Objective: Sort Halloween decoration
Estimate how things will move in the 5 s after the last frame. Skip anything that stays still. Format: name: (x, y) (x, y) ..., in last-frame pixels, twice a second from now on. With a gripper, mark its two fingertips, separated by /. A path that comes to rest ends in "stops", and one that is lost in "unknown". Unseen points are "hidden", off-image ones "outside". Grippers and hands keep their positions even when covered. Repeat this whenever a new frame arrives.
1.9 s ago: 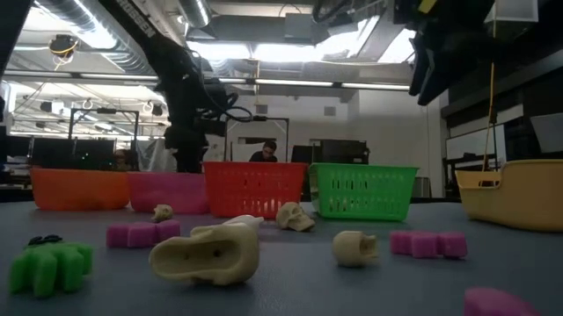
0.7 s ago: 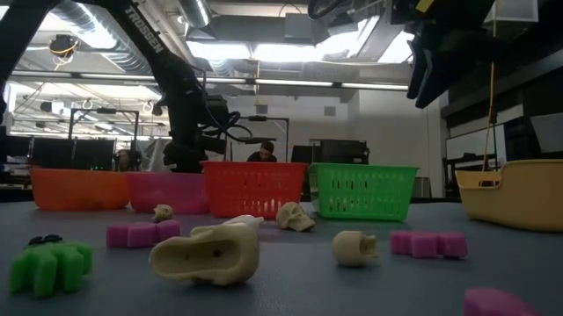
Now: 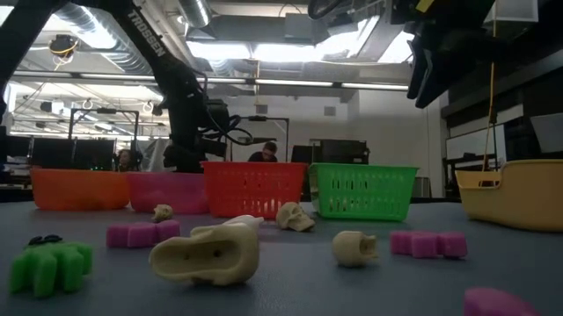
robot's left gripper: (196, 200)/(193, 202) (195, 202)/(193, 203) (194, 202)/(193, 203) (194, 202)/(193, 203) (197, 192)/(196, 193) (209, 193)/(208, 193) (217, 193)/(215, 194) (251, 153)/(251, 154) (281, 120)/(280, 119) (260, 142)/(258, 141) (268, 142)/(260, 138)

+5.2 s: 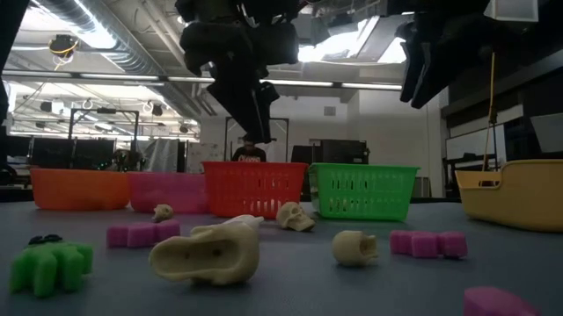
robot's left gripper: (268, 142)/(259, 137) (234, 142)/(216, 135) (184, 141)/(152, 132) (181, 161)/(143, 160) (186, 196)/(153, 203) (186, 203)/(152, 208) (180, 218)/(146, 224) (176, 219)/(146, 224) (168, 220)/(152, 223) (165, 221)/(156, 223) (164, 221)/(158, 222)
robot's right gripper: (415, 94)/(405, 89) (415, 94)/(405, 89) (407, 91)/(398, 87) (407, 91)/(398, 87) (406, 91)/(397, 87) stops

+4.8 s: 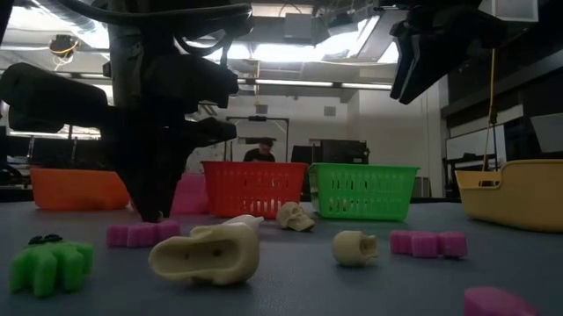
small beige skull: (156, 212) (154, 212) (212, 142) (311, 102) (343, 98) (345, 101) hidden hidden hidden hidden hidden
robot's left gripper: (164, 221)/(158, 222) (161, 215)/(155, 216) (221, 147)/(217, 147) (323, 97)/(321, 97) (354, 89)/(353, 89) (355, 91)/(353, 92) (356, 89)/(353, 88) (320, 63)/(313, 51) (171, 19)/outside outside outside

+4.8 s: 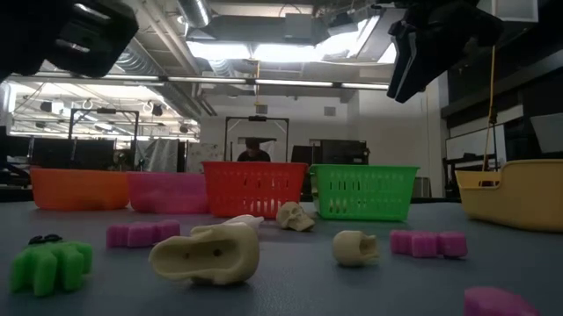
small white decoration: hidden hidden hidden hidden hidden hidden hidden (183, 145) (262, 141) (263, 151) (255, 188)
robot's left gripper: outside outside outside outside outside outside outside (207, 126)/(199, 128) (263, 140)/(262, 142) (267, 144)/(268, 146) (267, 145)/(270, 149)
robot's right gripper: (399, 87)/(391, 84) (399, 87)/(391, 84) (399, 87)/(391, 84) (399, 87)/(391, 84) (399, 87)/(391, 84) (399, 87)/(391, 84) (399, 87)/(391, 84) (398, 87)/(390, 84) (398, 87)/(390, 84) (397, 86)/(389, 83) (404, 75)/(391, 81)

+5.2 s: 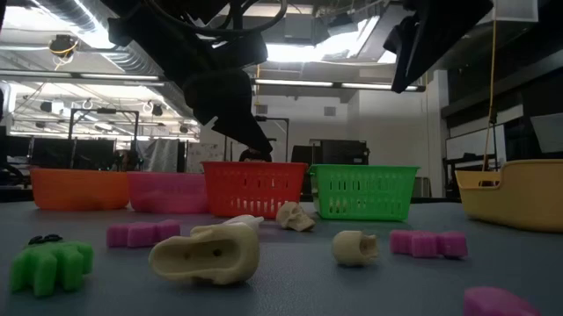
robot's right gripper: (411, 61)/(396, 75) (469, 8)/(453, 45) outside outside outside outside outside outside outside outside (506, 157)/(490, 155)

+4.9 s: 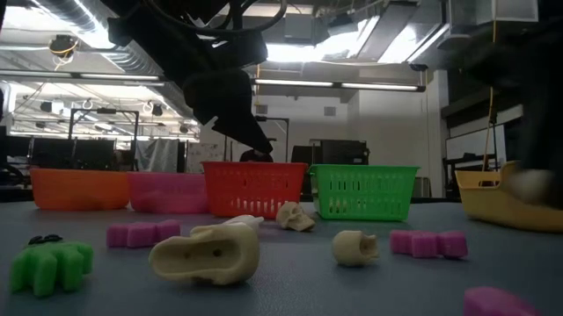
beige skull: (532, 186) (398, 121) hidden hidden hidden hidden hidden hidden hidden hidden hidden
robot's right gripper: (560, 170)/(536, 168) (405, 112)/(399, 108) (370, 123)/(367, 119) (377, 139)/(371, 133) (379, 141)/(369, 132) (414, 116)/(397, 111) (485, 67)/(456, 86) (508, 103)/(461, 137) (463, 203)/(430, 196) (445, 238)/(417, 222) (445, 239)/(421, 226)

